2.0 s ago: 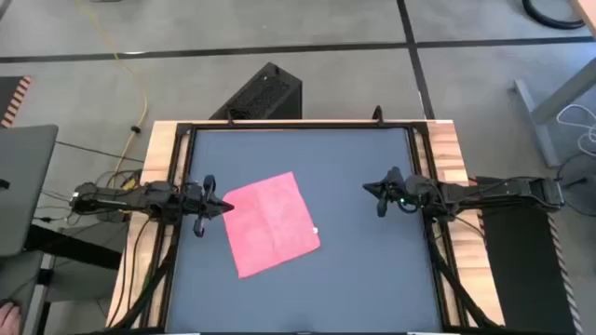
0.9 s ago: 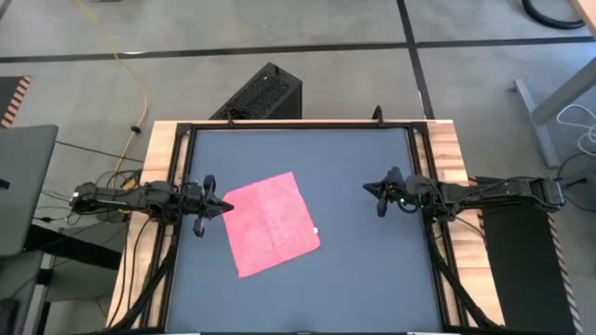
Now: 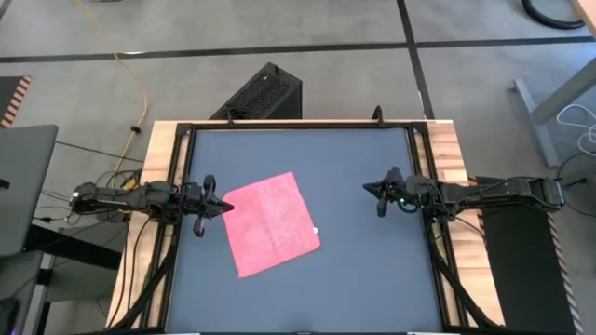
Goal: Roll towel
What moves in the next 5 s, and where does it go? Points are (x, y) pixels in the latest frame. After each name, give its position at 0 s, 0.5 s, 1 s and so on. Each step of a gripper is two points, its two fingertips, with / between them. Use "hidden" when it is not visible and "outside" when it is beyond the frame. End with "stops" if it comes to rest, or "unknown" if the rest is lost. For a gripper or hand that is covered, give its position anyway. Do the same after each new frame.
robot's left gripper: (234, 208)/(234, 208) (234, 208)/(234, 208) (234, 205)/(234, 205) (237, 202)/(237, 202) (250, 210)/(250, 210) (288, 225)/(288, 225) (317, 240)/(316, 249) (317, 240)/(316, 250) (308, 239)/(307, 246) (296, 250)/(296, 250) (285, 265)/(285, 265)
robot's right gripper: (362, 187)/(363, 186) (362, 187)/(363, 186) (361, 181)/(361, 181) (362, 159)/(362, 158) (306, 178)/(307, 173) (320, 202)/(319, 196) (330, 206)/(329, 199) (333, 213)/(332, 207) (332, 213)/(330, 207) (331, 207)/(329, 201) (310, 207)/(308, 201)

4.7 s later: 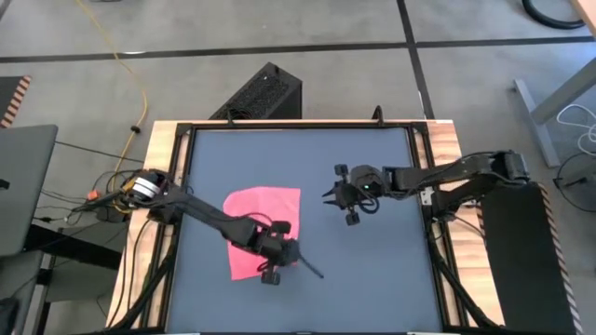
pink towel: (263, 229) (262, 230) (261, 231) (267, 230) (281, 226) (296, 221) (302, 222) (298, 229) stops
robot's left gripper: (289, 259)/(289, 259) (285, 265)/(285, 265) (284, 265)/(284, 265) (289, 251)/(289, 251) (302, 233)/(302, 233) (294, 226)/(294, 226) (277, 223)/(277, 223) (279, 244)/(279, 244) (275, 257)/(274, 264) (285, 261)/(283, 270) (287, 266)/(285, 273)
robot's right gripper: (322, 203)/(320, 197) (305, 211)/(302, 203) (301, 209)/(297, 201) (314, 198)/(314, 198) (341, 178)/(341, 178) (339, 166)/(339, 166) (320, 179)/(320, 179) (326, 208)/(326, 207) (327, 211)/(327, 211) (329, 213)/(328, 210) (329, 211)/(329, 207)

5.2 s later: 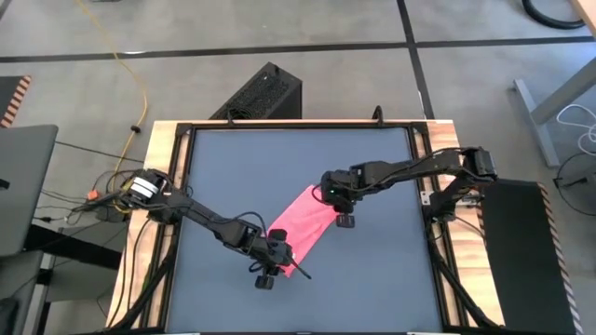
pink towel: (301, 230) (301, 230) (301, 230) (300, 230) (299, 230) (299, 230) (300, 231) (302, 234) (303, 235) (306, 238) (301, 242)
robot's left gripper: (287, 265)/(286, 271) (290, 265)/(290, 266) (292, 269)/(291, 273) (288, 264)/(287, 269) (288, 265)/(287, 270) (290, 267)/(290, 267) (297, 274)/(297, 274) (295, 280)/(295, 283) (291, 256)/(290, 263) (282, 264)/(282, 268) (279, 279)/(280, 283)
robot's right gripper: (333, 211)/(333, 206) (338, 216)/(338, 211) (338, 221)/(337, 217) (337, 218)/(337, 213) (337, 218)/(337, 213) (337, 219)/(337, 214) (339, 219)/(338, 215) (332, 221)/(332, 216) (326, 222)/(326, 218) (328, 218)/(328, 214) (315, 209)/(316, 204)

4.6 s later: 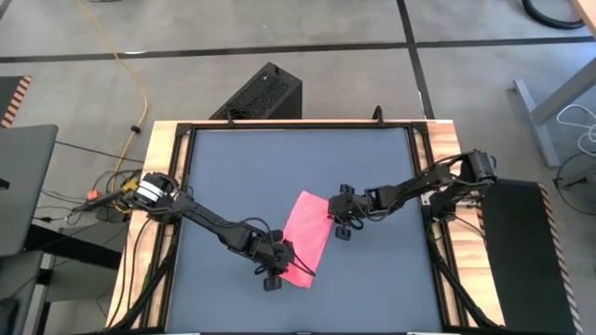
pink towel: (306, 239) (299, 243) (292, 247) (289, 247) (287, 247) (286, 249) (280, 250) (272, 237) (271, 234) (278, 240) (284, 244)
robot's left gripper: (283, 266)/(283, 270) (280, 281)/(280, 285) (292, 253)/(292, 258) (285, 228)/(285, 231) (278, 226)/(278, 226) (271, 231)/(271, 232) (274, 231)/(274, 232) (262, 217)/(262, 220) (269, 198)/(270, 203) (263, 200)/(264, 204) (262, 201)/(263, 205)
robot's right gripper: (327, 218)/(327, 214) (315, 206)/(315, 202) (318, 236)/(317, 232) (312, 271)/(310, 267) (297, 288)/(296, 284) (299, 295)/(298, 290) (300, 278)/(298, 273) (295, 236)/(294, 232) (279, 273)/(278, 268) (291, 285)/(290, 280) (300, 278)/(299, 273)

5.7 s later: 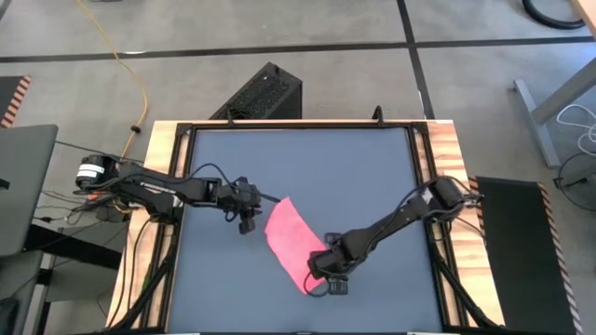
pink towel: (297, 247) (297, 247) (297, 247) (299, 246) (300, 242) (299, 240) (300, 242) (301, 237) (300, 229) stops
robot's left gripper: (262, 207)/(262, 212) (264, 231)/(263, 236) (267, 225)/(267, 231) (275, 225)/(275, 233) (277, 221)/(277, 221) (264, 213)/(264, 214) (268, 214)/(266, 219) (269, 214)/(269, 220) (278, 188)/(278, 194) (284, 226)/(283, 231) (294, 254)/(293, 260)
robot's right gripper: (328, 273)/(328, 268) (327, 269)/(327, 264) (326, 269)/(326, 264) (323, 270)/(323, 266) (326, 265)/(327, 260) (328, 264)/(328, 260) (328, 264)/(328, 259) (323, 257)/(323, 252) (319, 255)/(320, 250) (308, 220)/(308, 217) (305, 195)/(306, 195)

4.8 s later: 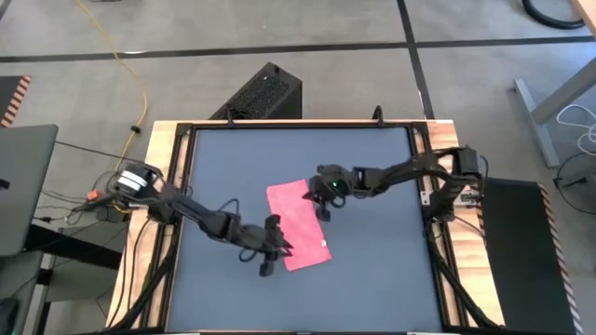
robot's left gripper: (294, 247)/(294, 253) (286, 257)/(286, 262) (273, 263)/(271, 269) (270, 194)/(270, 198) (267, 179)/(271, 185) (271, 183)/(276, 188) (273, 184)/(277, 189) (273, 189)/(276, 193) (275, 191)/(275, 191) (277, 190)/(277, 190) (279, 188)/(279, 188)
robot's right gripper: (303, 199)/(303, 198) (307, 199)/(307, 199) (306, 203)/(307, 202) (309, 180)/(314, 176) (311, 187)/(318, 181) (311, 187)/(319, 182) (308, 189)/(316, 184) (307, 193)/(313, 189) (308, 194)/(310, 192) (308, 193)/(310, 191) (313, 190)/(317, 184)

